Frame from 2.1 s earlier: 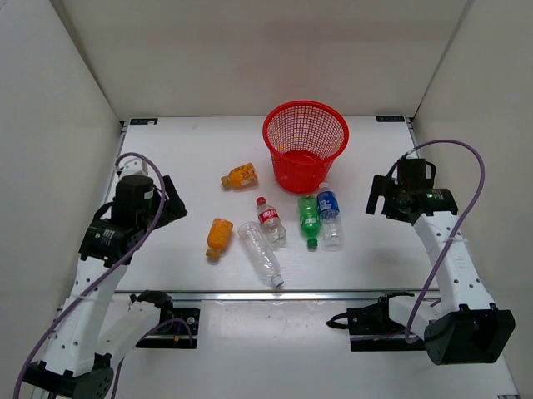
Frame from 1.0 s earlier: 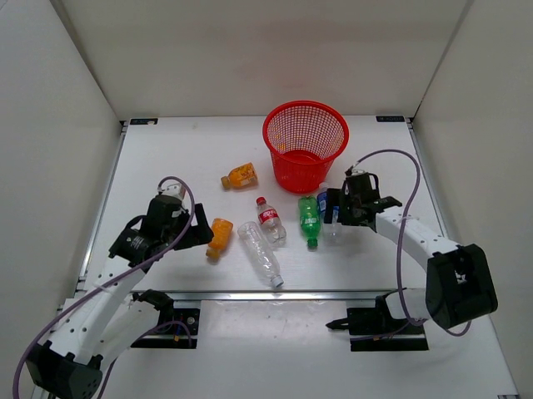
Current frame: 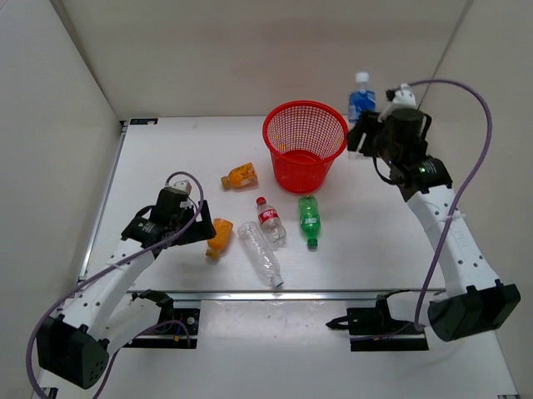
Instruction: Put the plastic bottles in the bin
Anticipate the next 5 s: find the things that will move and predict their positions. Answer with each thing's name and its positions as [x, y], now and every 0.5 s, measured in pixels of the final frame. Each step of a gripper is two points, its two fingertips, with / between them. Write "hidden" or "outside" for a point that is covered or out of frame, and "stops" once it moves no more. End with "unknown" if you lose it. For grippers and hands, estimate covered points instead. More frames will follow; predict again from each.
blue-label water bottle: [361, 117] [303, 122] [301, 145] stops
orange juice bottle: [219, 238] [219, 238] [219, 237] [217, 228] [229, 169] [304, 104] [287, 152] [289, 165] stops
green soda bottle: [309, 220] [309, 220] [309, 220] [309, 220] [309, 220] [309, 220] [309, 220] [309, 220] [310, 220] [314, 186] [320, 127]
robot's left gripper: [188, 237]/[214, 232] [197, 232]/[223, 228] [203, 237]/[228, 234] [205, 233]/[224, 230] [215, 161]/[235, 158] [299, 101]/[319, 100] [288, 119]/[315, 119] [231, 182]/[258, 181] [204, 238]/[229, 231] [201, 245]/[224, 236] [198, 246]/[221, 236]
robot's right gripper: [348, 136]/[367, 138] [296, 134]/[325, 130] [340, 141]/[372, 143] [369, 197]/[400, 207] [369, 208]/[400, 217] [365, 214]/[395, 223] [349, 217]/[379, 220] [307, 230]/[335, 225] [300, 220]/[321, 216] [307, 226]/[324, 222] [303, 132]/[322, 126]

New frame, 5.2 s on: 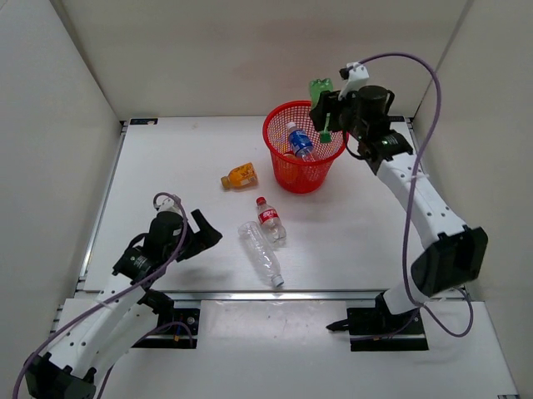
green soda bottle: [322, 108] [298, 148] [299, 153] [299, 153] [299, 153] [299, 153] [299, 153] [299, 153] [299, 153] [299, 153] hidden
clear unlabelled bottle: [260, 254] [260, 254] [260, 254] [251, 213] [246, 166] [315, 114] [322, 135] stops
red-label cola bottle: [271, 222] [271, 222] [271, 222] [271, 222] [271, 222] [271, 222] [271, 222] [270, 221] [269, 221] [275, 193] [295, 139]
robot's left gripper: [197, 245]/[220, 234] [220, 254]/[244, 245] [244, 249]/[269, 242] [240, 249]/[258, 243] [234, 158]/[254, 151] [298, 99]/[323, 94] [295, 124]/[325, 124] [203, 231]/[231, 225] [181, 251]/[203, 236] [181, 253]/[203, 238] [184, 253]/[207, 238]
robot's right gripper: [311, 113]/[329, 108] [316, 119]/[348, 115] [362, 170]/[396, 175] [374, 183]/[408, 191] [371, 214]/[403, 224] [366, 212]/[396, 222] [350, 217]/[381, 220] [284, 235]/[308, 218] [263, 228]/[281, 215] [266, 233]/[280, 222] [300, 114]/[319, 107]

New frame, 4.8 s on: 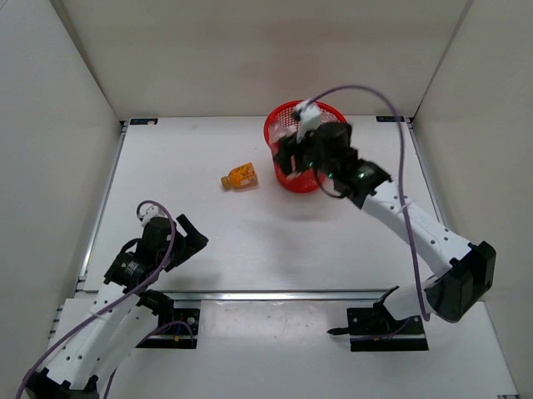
red-label cola bottle: [284, 150] [309, 127] [309, 139] stops
orange juice bottle: [240, 176] [240, 176] [240, 176] [240, 176] [239, 177] [235, 184] [229, 188] [255, 100] [293, 116] [283, 140] [283, 139]
robot's left gripper: [183, 254]/[206, 239] [187, 247]/[209, 232] [198, 220]/[218, 204] [226, 154]/[249, 149] [228, 152]/[243, 159] [240, 178]/[253, 187] [227, 190]/[241, 197] [244, 87]/[265, 88] [289, 99]/[310, 99] [259, 112]/[287, 112] [171, 227]/[197, 216]
robot's right gripper: [276, 157]/[293, 147] [294, 133]/[321, 122] [307, 129]/[340, 115] [358, 147]/[394, 143] [360, 158]/[396, 153] [363, 162]/[398, 158] [369, 170]/[404, 169] [374, 181]/[409, 183] [383, 186]/[419, 191] [384, 190]/[419, 198] [369, 209]/[400, 218]

